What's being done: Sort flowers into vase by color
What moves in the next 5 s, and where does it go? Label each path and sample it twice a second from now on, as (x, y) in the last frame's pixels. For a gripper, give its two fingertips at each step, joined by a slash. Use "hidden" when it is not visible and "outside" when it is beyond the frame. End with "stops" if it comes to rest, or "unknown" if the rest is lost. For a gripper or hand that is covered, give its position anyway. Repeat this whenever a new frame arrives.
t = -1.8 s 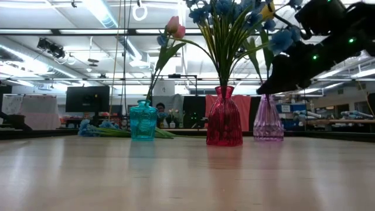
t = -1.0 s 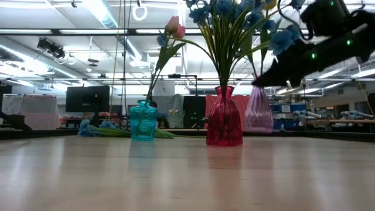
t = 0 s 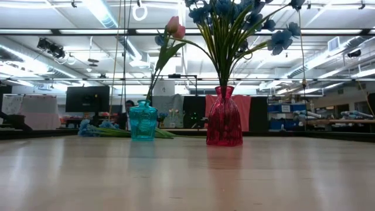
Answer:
purple glass vase: hidden (334, 5) (332, 24) (328, 56) (325, 87) (303, 86) (282, 80) (288, 84) (290, 86) (293, 87) (299, 88)
robot's right gripper: outside outside outside (300, 20)/(286, 34) (306, 19)/(291, 34) (273, 23)/(266, 36) (264, 24)/(260, 38) (269, 26)/(263, 40) (270, 28)/(264, 42) (271, 28)/(264, 42) (276, 26)/(268, 40)

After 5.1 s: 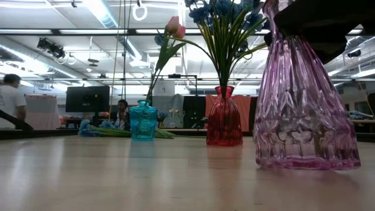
purple glass vase: (301, 88) (304, 86) (309, 88) (311, 90) (303, 80) (295, 79) (314, 58) (335, 53) (336, 66) (309, 81) (283, 96)
yellow tulips: hidden hidden hidden hidden hidden hidden hidden hidden (315, 8) (292, 26) (270, 43)
robot's left gripper: outside outside outside outside outside outside outside outside (230, 34)/(235, 26) (184, 44)/(183, 33) (174, 35)/(174, 29)
robot's right gripper: (276, 25)/(268, 40) (279, 21)/(271, 36) (282, 21)/(272, 36) (281, 21)/(272, 36) (278, 16)/(269, 32) (276, 16)/(268, 31) outside/(282, 9) outside (314, 37)/(313, 43) (290, 55)/(294, 56) (266, 80)/(272, 80)

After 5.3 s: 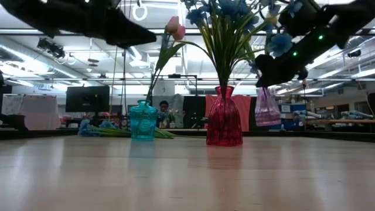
purple glass vase: (267, 104) (258, 101) (251, 117) stops
yellow tulips: (257, 54) (255, 56) (247, 72) (248, 72) (248, 72) (248, 72) (248, 72) (248, 72) (248, 72) stops
red glass vase: (224, 118) (224, 118) (224, 118) (224, 118) (224, 118) (224, 118) (224, 118) (224, 118) (218, 118) (202, 118) (189, 117)
large blue flower bouquet: (229, 41) (229, 41) (229, 41) (229, 41) (229, 41) (229, 41) (228, 41) (227, 41) (221, 40) (204, 36) (192, 34)
robot's left gripper: (158, 38)/(156, 34) (146, 50)/(146, 48) (146, 50)/(147, 48) (145, 56)/(146, 55) (144, 53)/(145, 50) (134, 75)/(137, 73) (136, 75)/(138, 71) (137, 74)/(138, 70) (136, 76)/(137, 72) (135, 81)/(135, 78) (135, 80)/(135, 78)
robot's right gripper: (258, 85)/(263, 85) (252, 85)/(256, 85) (244, 102)/(248, 102) (246, 101)/(252, 101) (254, 96)/(261, 99) (256, 97)/(263, 104) (250, 109)/(257, 111) (229, 124)/(235, 126) (219, 131)/(226, 130) (196, 137)/(205, 137) (209, 133)/(216, 133)

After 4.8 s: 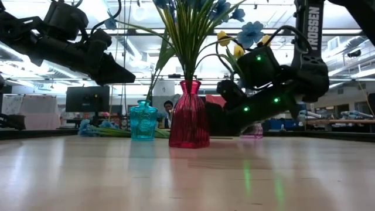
single pale pink tulip: (173, 135) (173, 135) (173, 135) (173, 135) (173, 135) (174, 135) (177, 136) (181, 136) (185, 136) stops
robot's left gripper: (135, 81)/(135, 78) (135, 78)/(136, 75) (135, 79)/(136, 77) (135, 79)/(135, 77) (135, 79)/(135, 77) (135, 79)/(135, 77) (135, 80)/(135, 77) (136, 77)/(135, 72) (138, 70)/(137, 64) (138, 70)/(137, 64) (139, 67)/(138, 61)
robot's right gripper: (197, 132)/(205, 133) (208, 131)/(215, 130) (208, 132)/(216, 130) (210, 138)/(218, 137) (211, 141)/(217, 141) (211, 144)/(212, 144) (218, 137)/(218, 137) (224, 120)/(224, 120) (222, 116)/(222, 116) (222, 116)/(222, 116) (229, 99)/(229, 99)

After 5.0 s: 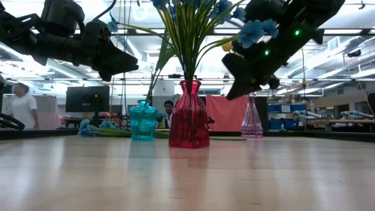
single pale pink tulip: (185, 136) (185, 136) (185, 136) (185, 136) (185, 136) (185, 136) (189, 104) (194, 71) (196, 52) hidden hidden
robot's left gripper: (139, 67)/(138, 61) (140, 61)/(138, 54) (140, 60)/(138, 53) (140, 59)/(138, 51) (140, 59)/(138, 51) (140, 58)/(138, 51) (140, 57)/(138, 50) (140, 56)/(137, 49) (140, 56)/(137, 48) (148, 11)/(143, 1) outside
robot's right gripper: (229, 99)/(229, 99) (236, 67)/(237, 67) (240, 62)/(240, 62) (239, 103)/(243, 104) (234, 136)/(236, 136) (238, 147)/(239, 147) (243, 142)/(243, 142) (248, 95)/(248, 95) (246, 38)/(246, 38) outside (210, 1)/(210, 1)

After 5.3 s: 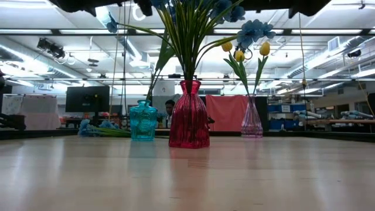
single pale pink tulip: hidden hidden (144, 5) (134, 17) (129, 33) (131, 47) (143, 62) (144, 67) (139, 69) (135, 70) (130, 72)
robot's left gripper: outside outside outside (138, 12)/(138, 12) (141, 42)/(141, 41) (143, 61)/(143, 61) (152, 85)/(152, 85) (151, 92)/(151, 91) (147, 90)/(147, 88) (135, 91)/(135, 88) (123, 111)/(123, 108)
robot's right gripper: outside (194, 9)/(195, 11) (210, 9)/(213, 14) (210, 42)/(214, 46) (217, 54)/(221, 57) (217, 53)/(221, 57) (217, 54)/(221, 58) (218, 57)/(222, 60) (218, 57)/(222, 60) (217, 54)/(221, 58) (217, 53)/(221, 57)

